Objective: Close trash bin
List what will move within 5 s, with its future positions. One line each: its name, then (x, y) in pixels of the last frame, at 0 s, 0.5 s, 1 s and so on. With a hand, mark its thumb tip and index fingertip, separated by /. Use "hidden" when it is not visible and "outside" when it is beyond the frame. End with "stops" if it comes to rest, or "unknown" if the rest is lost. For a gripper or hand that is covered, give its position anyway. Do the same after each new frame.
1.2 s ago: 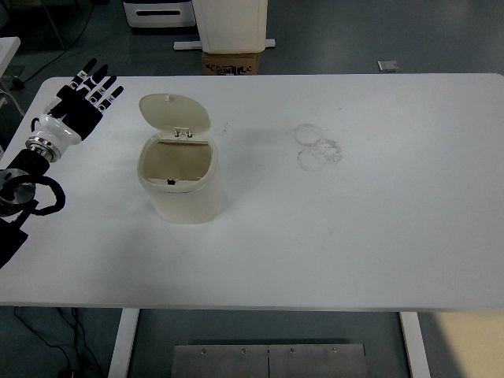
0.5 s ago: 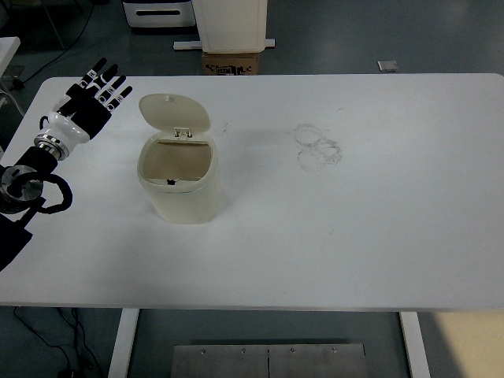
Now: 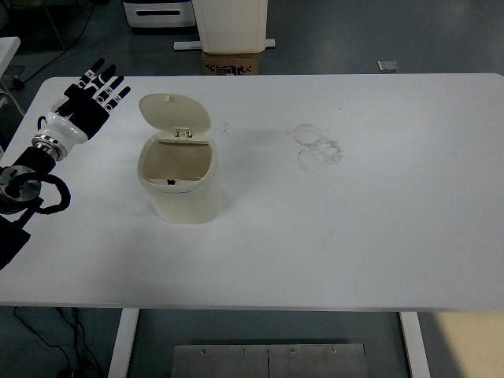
cream trash bin lid: (175, 113) (175, 113) (175, 113) (175, 113) (175, 113) (174, 118) (173, 125) (174, 142) (177, 154) (178, 158) (178, 158)
black and white robot hand: (87, 93)/(103, 58) (87, 83)/(106, 47) (88, 63)/(113, 25) (122, 52)/(136, 11) (149, 94)/(167, 37) (152, 138)/(186, 73) (150, 163)/(196, 99) (141, 191)/(187, 131) (140, 212)/(186, 155) (139, 221)/(185, 167) (142, 198)/(186, 141)

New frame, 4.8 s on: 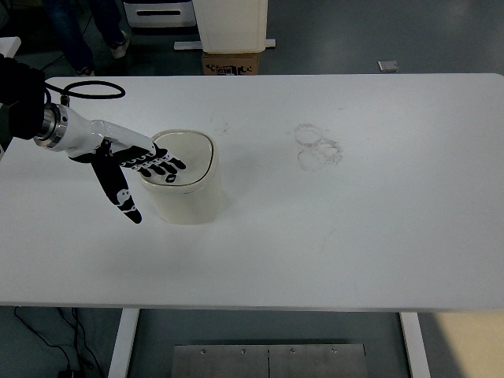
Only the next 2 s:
black and white robot hand: (139, 222)/(186, 168) (144, 166)/(187, 105) outside (85, 38)/(83, 0) (92, 73)/(90, 34)

